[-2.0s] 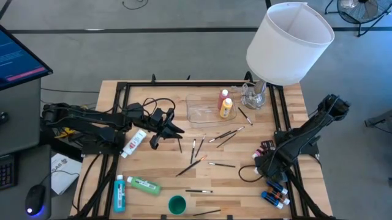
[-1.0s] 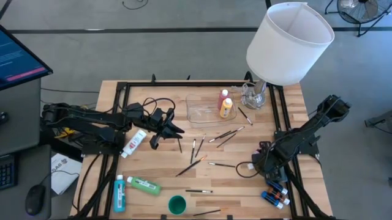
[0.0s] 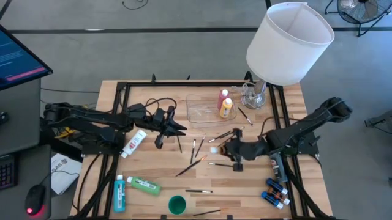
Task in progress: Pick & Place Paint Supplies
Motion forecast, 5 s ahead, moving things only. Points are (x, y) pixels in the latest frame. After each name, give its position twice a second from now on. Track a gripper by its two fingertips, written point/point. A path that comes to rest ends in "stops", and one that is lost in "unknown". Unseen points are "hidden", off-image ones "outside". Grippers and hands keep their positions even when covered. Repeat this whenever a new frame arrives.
small brown paint bottle: (220, 150) (211, 136) (208, 129) (205, 130) (205, 130) (205, 128) stops
robot's left gripper: (187, 131)/(187, 131) (190, 123)/(190, 130) (199, 121)/(200, 129) (201, 123)/(200, 132) (201, 124)/(200, 132) (201, 123)/(201, 131) (202, 122)/(201, 130) stops
robot's right gripper: (220, 152)/(220, 146) (208, 135)/(210, 128) (205, 133)/(206, 127) (202, 134)/(204, 128) (202, 134)/(204, 128) (202, 133)/(204, 126) stops

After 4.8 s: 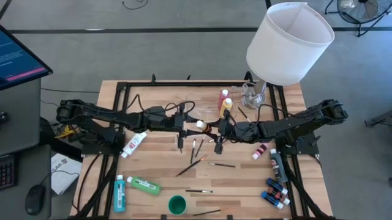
small brown paint bottle: (205, 126) (205, 126) (205, 127) (205, 128) (206, 128) (206, 128) (206, 126) (214, 123) (223, 114) (224, 108) (224, 109)
robot's left gripper: (203, 123)/(203, 129) (204, 123)/(204, 129) (204, 124)/(204, 127) (204, 125)/(204, 127) (204, 125)/(204, 127) (204, 126)/(204, 128) (204, 124)/(204, 126) (208, 120)/(209, 122) (228, 111)/(228, 113) stops
robot's right gripper: (202, 131)/(204, 125) (202, 130)/(204, 124) (202, 130)/(204, 124) (205, 133)/(207, 126) (209, 135)/(211, 127) (209, 135)/(211, 124) (212, 138)/(216, 122) (228, 140)/(234, 126) (235, 145)/(241, 130) (243, 145)/(250, 131) (243, 144)/(250, 131)

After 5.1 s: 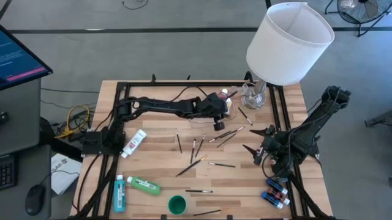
small brown paint bottle: (224, 109) (225, 110) (225, 111) (226, 111) (228, 113) stops
robot's left gripper: (226, 110)/(227, 111) (226, 110)/(227, 111) (226, 110)/(227, 111) (226, 111)/(227, 113) (229, 114)/(229, 115) (227, 113)/(229, 116) (228, 114)/(229, 118) (227, 113)/(229, 117) (222, 107)/(224, 111) (213, 107)/(213, 107) (213, 103)/(213, 103)

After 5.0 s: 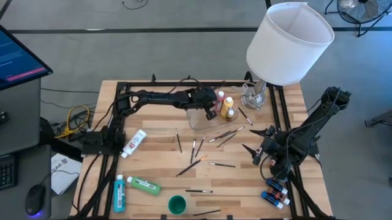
robot's left gripper: (213, 103)/(213, 103) (215, 103)/(215, 103) (215, 103)/(215, 103) (216, 104)/(216, 104) (210, 100)/(210, 100) (202, 113)/(202, 113) (186, 117)/(186, 117) (184, 126)/(184, 126) stops
robot's right gripper: (242, 144)/(249, 131) (242, 144)/(249, 131) (242, 144)/(249, 131) (242, 144)/(249, 131) (242, 144)/(249, 131) (241, 145)/(248, 131) (235, 130)/(245, 120) (231, 126)/(241, 118) (240, 123)/(252, 117) (246, 120)/(258, 118) (244, 119)/(254, 117)

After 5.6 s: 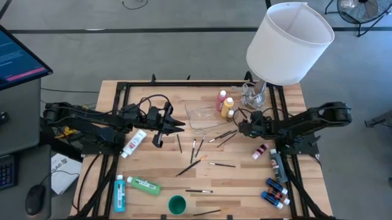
black paintbrush: (245, 116) (245, 116) (245, 116) (244, 121) (241, 131) (240, 139) (240, 143) (241, 144) (240, 144) stops
black paintbrush: (232, 133) (232, 133) (232, 133) (232, 133) (229, 134) (224, 136) stops
robot's right gripper: (243, 120)/(252, 118) (244, 120)/(253, 118) (247, 121)/(251, 120) (247, 126)/(248, 126) (244, 139)/(245, 138) (241, 148)/(243, 147) (233, 155)/(238, 149) (246, 154)/(251, 149) (246, 148)/(247, 148) (246, 153)/(246, 153) (229, 158)/(229, 158)

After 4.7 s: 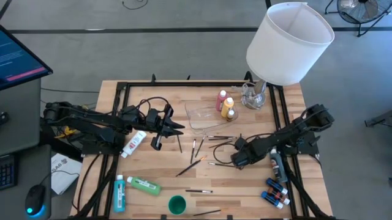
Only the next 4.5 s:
robot's right gripper: (244, 153)/(244, 153) (225, 159)/(225, 159) (226, 152)/(226, 151) (226, 150)/(228, 143) (223, 168)/(224, 160) (220, 168)/(220, 162) (218, 167)/(219, 161) (207, 172)/(207, 167) (207, 168)/(208, 163) (209, 166)/(211, 161)

